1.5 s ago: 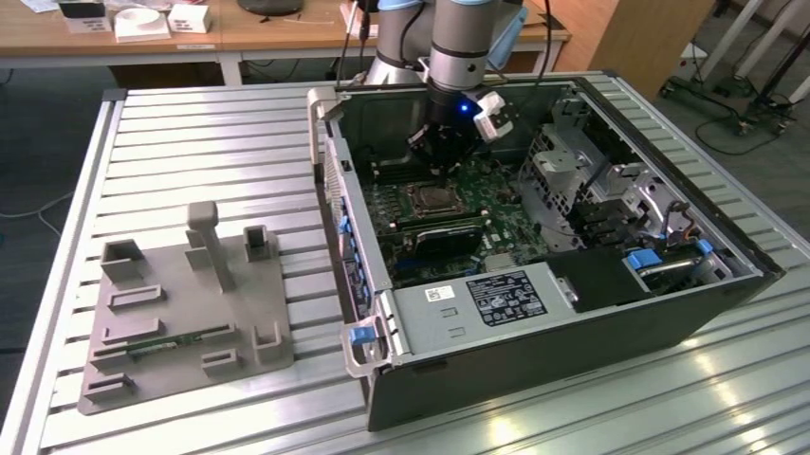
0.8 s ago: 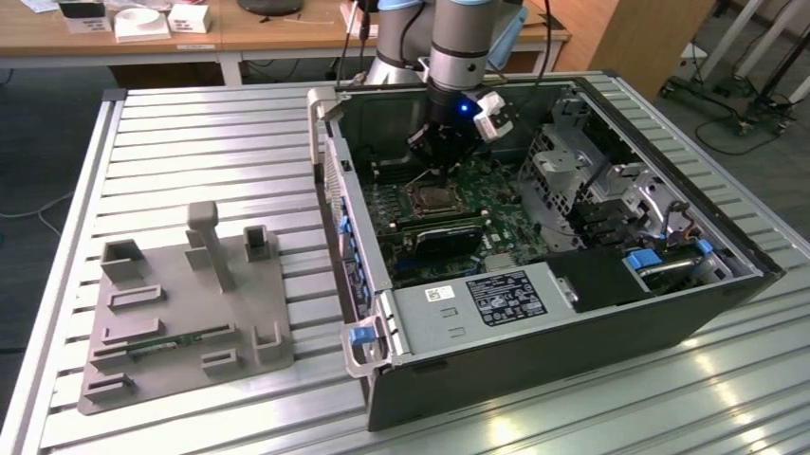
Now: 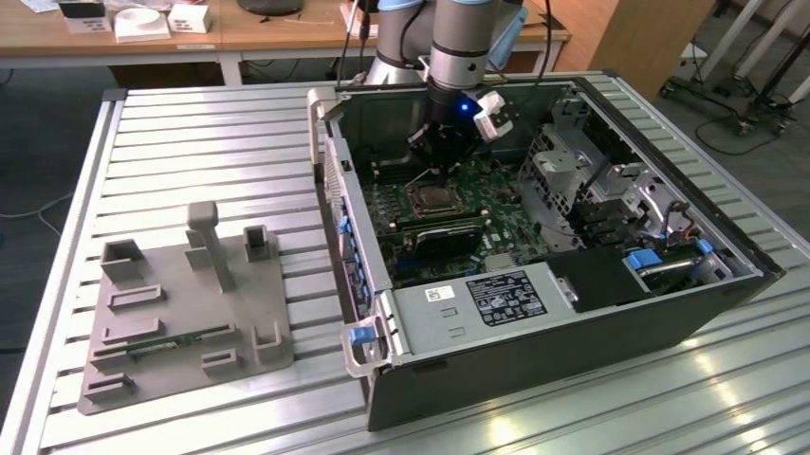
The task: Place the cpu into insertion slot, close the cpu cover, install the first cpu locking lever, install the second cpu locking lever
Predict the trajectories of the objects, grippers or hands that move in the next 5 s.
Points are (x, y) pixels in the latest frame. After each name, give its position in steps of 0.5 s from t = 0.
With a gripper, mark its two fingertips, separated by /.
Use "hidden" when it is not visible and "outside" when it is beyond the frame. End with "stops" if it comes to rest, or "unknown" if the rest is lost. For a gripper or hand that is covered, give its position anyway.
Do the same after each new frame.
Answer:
gripper: (440, 183)/(440, 183) (440, 179)/(440, 179) (441, 177)/(441, 177) (442, 173)/(441, 173) (442, 170)/(442, 170) (442, 168)/(442, 168) (440, 166)/(440, 166) (440, 167)/(440, 167) (441, 170)/(441, 170) (438, 172)/(438, 172) (429, 173)/(429, 173)

